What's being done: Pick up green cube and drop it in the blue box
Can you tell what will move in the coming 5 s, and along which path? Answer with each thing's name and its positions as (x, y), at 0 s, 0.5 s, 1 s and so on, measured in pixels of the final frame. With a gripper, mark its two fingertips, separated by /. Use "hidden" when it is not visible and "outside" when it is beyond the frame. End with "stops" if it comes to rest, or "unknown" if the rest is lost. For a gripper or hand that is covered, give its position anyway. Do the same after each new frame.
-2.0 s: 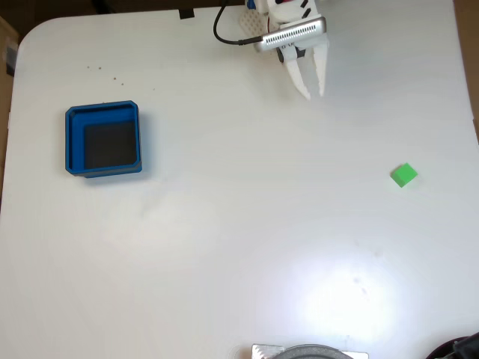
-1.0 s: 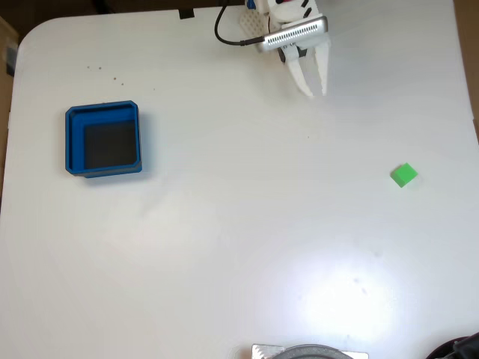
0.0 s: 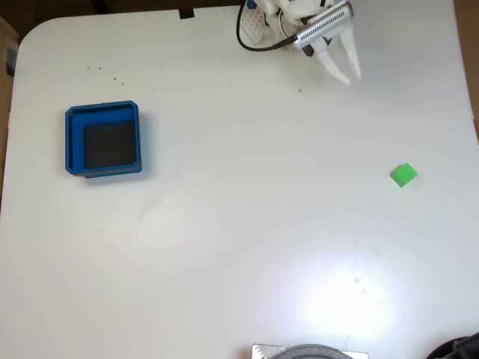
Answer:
gripper: (358, 78)/(356, 79) (361, 76)/(359, 77) (371, 74)/(369, 75) (394, 88)/(391, 90) (400, 115)/(398, 117) (407, 141)/(403, 144) (406, 143)/(397, 151) (410, 146)/(401, 154) (411, 148)/(394, 163) (416, 167)/(401, 182) (429, 159)/(415, 175)

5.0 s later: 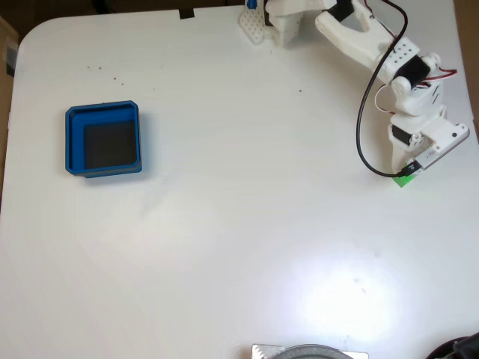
green cube: (404, 175) (404, 175) (404, 175) (404, 175) (404, 175) (404, 175) (405, 174) (407, 167) (406, 146) (407, 107) (354, 96)
gripper: (429, 159)/(415, 175) (426, 163)/(412, 179) (424, 167)/(411, 183) (420, 168)/(407, 184) (417, 171)/(404, 186) (418, 176)/(403, 191) (418, 175)/(413, 181) (417, 174)/(412, 179) (415, 149)/(410, 154) (421, 105)/(415, 111) (365, 118)/(356, 122)

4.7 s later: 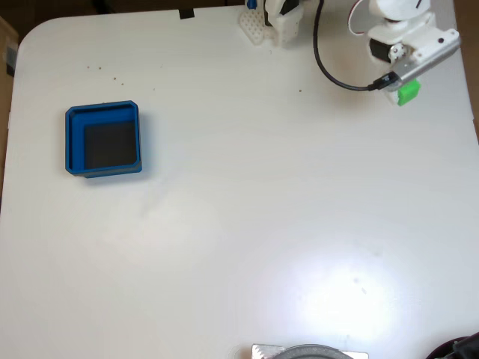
green cube: (407, 92) (319, 99) (231, 106) (171, 117) (131, 132) (110, 132) (98, 132) (98, 132) (108, 147) (115, 157) (115, 157)
gripper: (415, 93)/(409, 99) (325, 130)/(316, 132) (229, 131)/(220, 129) (175, 126)/(167, 122) (133, 148)/(125, 144) (101, 149)/(95, 144) (100, 147)/(94, 142) (100, 147)/(94, 142) (100, 147)/(92, 140) (99, 146)/(92, 140) (93, 142)/(86, 135)

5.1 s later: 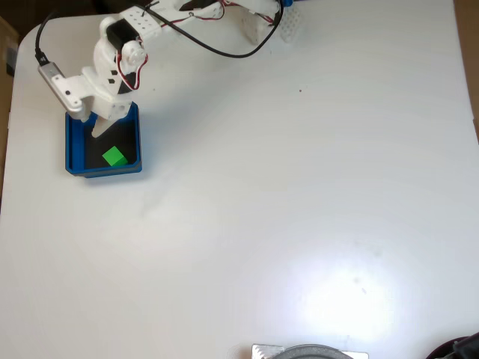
gripper: (90, 138)/(83, 131) (107, 119)/(100, 112) (124, 91)/(116, 84) (145, 82)/(137, 75) (174, 77)/(166, 70) (186, 82)/(178, 75) (229, 104)/(220, 100) (266, 110)/(256, 109) (302, 107)/(292, 109) (307, 106)/(299, 108) (306, 105)/(303, 106)

